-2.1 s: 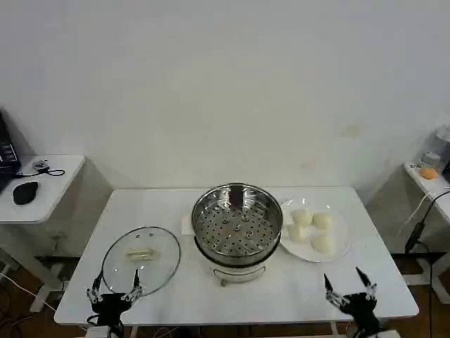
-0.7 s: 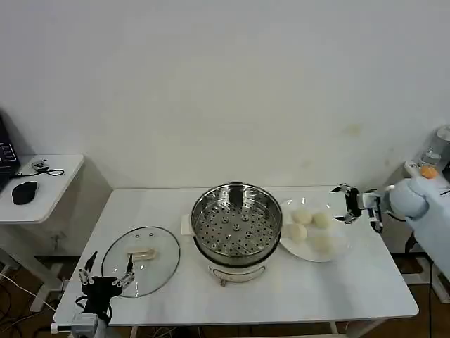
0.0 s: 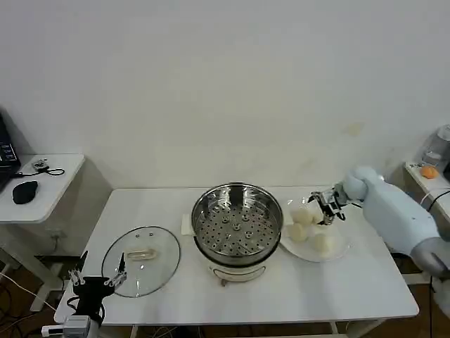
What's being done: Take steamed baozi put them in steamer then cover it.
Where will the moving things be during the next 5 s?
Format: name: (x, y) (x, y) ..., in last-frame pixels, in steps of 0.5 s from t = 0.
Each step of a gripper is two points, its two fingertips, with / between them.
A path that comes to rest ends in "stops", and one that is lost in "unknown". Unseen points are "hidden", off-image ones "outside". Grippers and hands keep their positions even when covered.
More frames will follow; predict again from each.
white baozi: (302, 217) (302, 217) (303, 210) (305, 203) (282, 190) (252, 175) (240, 186) (233, 204) (229, 205) stops
robot's left gripper: (92, 248)/(124, 250) (91, 249)/(122, 250) (90, 249)/(122, 250) (91, 248)/(123, 250) (100, 255)/(130, 257) (100, 257)/(129, 259) (94, 256)/(124, 257) (91, 255)/(121, 256) (91, 252)/(121, 253) (98, 247)/(129, 248) (109, 239)/(139, 243)
robot's right gripper: (313, 225)/(305, 207) (308, 228)/(300, 210) (306, 227)/(300, 214) (307, 214)/(301, 201) (295, 180)/(288, 165) (253, 180)/(242, 166) (247, 205)/(232, 197) (241, 210)/(226, 204) (239, 210)/(219, 203) (259, 190)/(240, 176) (307, 199)/(296, 178)

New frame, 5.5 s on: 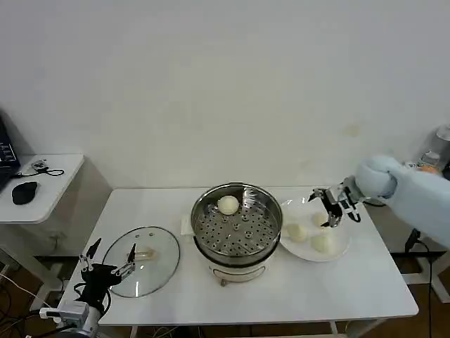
white baozi: (297, 232) (297, 232) (298, 232) (300, 228) (305, 215) (300, 191) (267, 183) (225, 201) (215, 211) (212, 219) (211, 225)
robot's left gripper: (105, 236)/(135, 241) (98, 237)/(128, 242) (93, 237)/(124, 241) (93, 237)/(124, 241) (96, 234)/(127, 239) (98, 229)/(130, 234) (97, 226)/(129, 231) (90, 225)/(122, 229) (88, 224)/(120, 228) stops
robot's right gripper: (316, 230)/(306, 209) (305, 243)/(296, 224) (302, 246)/(294, 228) (300, 241)/(294, 226) (306, 228)/(300, 213) (304, 195)/(298, 177) (259, 195)/(253, 176) (220, 215)/(216, 196) (210, 230)/(207, 212) (211, 234)/(208, 216) (212, 236)/(208, 214)

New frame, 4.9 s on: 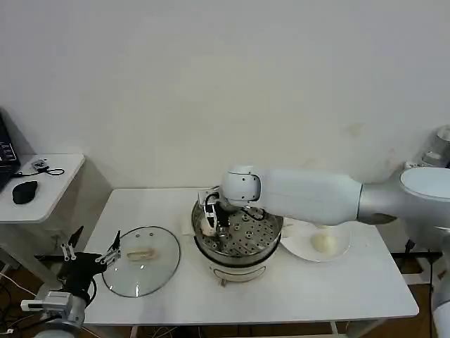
white baozi: (323, 244) (323, 244) (323, 244) (323, 244) (323, 244) (323, 243) (323, 242) (320, 233) (314, 213) (308, 193) (295, 190)
robot's left gripper: (86, 224)/(119, 228) (88, 222)/(120, 226) (97, 221)/(128, 226) (101, 224)/(132, 229) (96, 227)/(128, 232) (92, 228)/(124, 233) (91, 229)/(122, 233) (91, 228)/(123, 232) (91, 227)/(123, 232) (91, 226)/(123, 230) (86, 225)/(118, 229)
robot's right gripper: (212, 238)/(208, 215) (221, 223)/(216, 199) (277, 214)/(271, 190) (326, 242)/(319, 219) (338, 251)/(329, 229) (324, 251)/(317, 230) (321, 251)/(315, 233) (324, 250)/(319, 236) (328, 245)/(324, 233) (325, 216)/(320, 202) (280, 186)/(273, 172)

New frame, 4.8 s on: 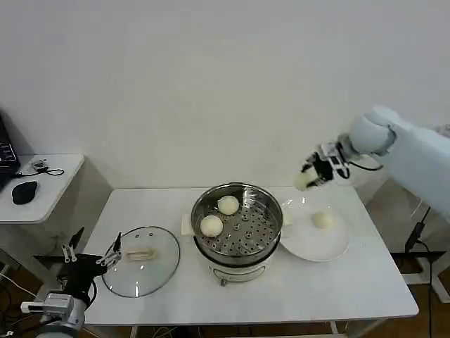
white baozi: (304, 181) (281, 203) (259, 224) (240, 242) stops
robot's left gripper: (88, 226)/(120, 230) (81, 226)/(114, 229) (75, 230)/(109, 232) (75, 230)/(108, 232) (76, 229)/(109, 232) (84, 227)/(116, 230) (91, 223)/(122, 227) (93, 224)/(124, 229) (88, 226)/(119, 230) stops
robot's right gripper: (302, 189)/(297, 175) (250, 202)/(241, 189) (242, 237)/(230, 226) (248, 252)/(234, 243) (254, 252)/(231, 238) (256, 220)/(237, 202) (316, 207)/(306, 184) (344, 223)/(338, 202) (333, 224)/(328, 205) (328, 230)/(324, 211) (326, 230)/(323, 213)

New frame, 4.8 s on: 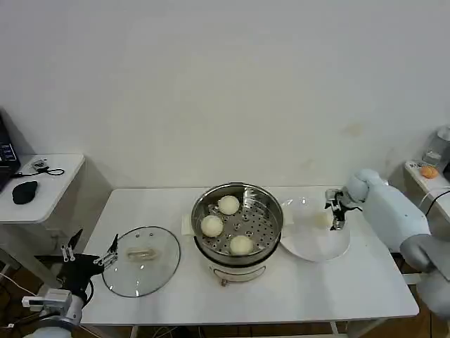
white baozi: (322, 220) (324, 211) (326, 202) (320, 195) (284, 194) (256, 197) (258, 213) (259, 218) (256, 218) stops
robot's right gripper: (328, 231)/(324, 212) (323, 229)/(321, 215) (326, 225)/(323, 211) (327, 199)/(324, 183) (285, 185)/(281, 166) (254, 212)/(252, 192) (259, 225)/(257, 207) (260, 231)/(258, 213) (255, 231)/(254, 210) (256, 224)/(255, 202) (255, 201)/(261, 177)

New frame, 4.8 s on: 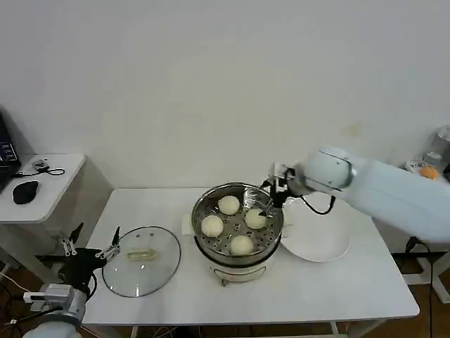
round glass lid: (141, 261) (141, 261) (141, 261) (141, 261) (141, 261) (141, 261) (139, 259) (134, 252) (127, 234) (136, 216) (156, 208)
robot's left gripper: (86, 220)/(117, 224) (92, 223)/(123, 227) (100, 230)/(127, 239) (124, 239)/(136, 255) (137, 242)/(143, 258) (142, 235)/(146, 251) (142, 240)/(142, 240) (140, 236)/(140, 236) (123, 216)/(123, 216) (132, 195)/(132, 195) (173, 187)/(173, 187)
robot's right gripper: (255, 214)/(258, 191) (258, 178)/(274, 157) (322, 170)/(348, 161) (374, 198)/(406, 196) (393, 214)/(427, 214) (395, 222)/(430, 223) (394, 226)/(428, 227) (392, 225)/(426, 227) (383, 226)/(417, 227) (371, 232)/(403, 230) (355, 234)/(386, 231)

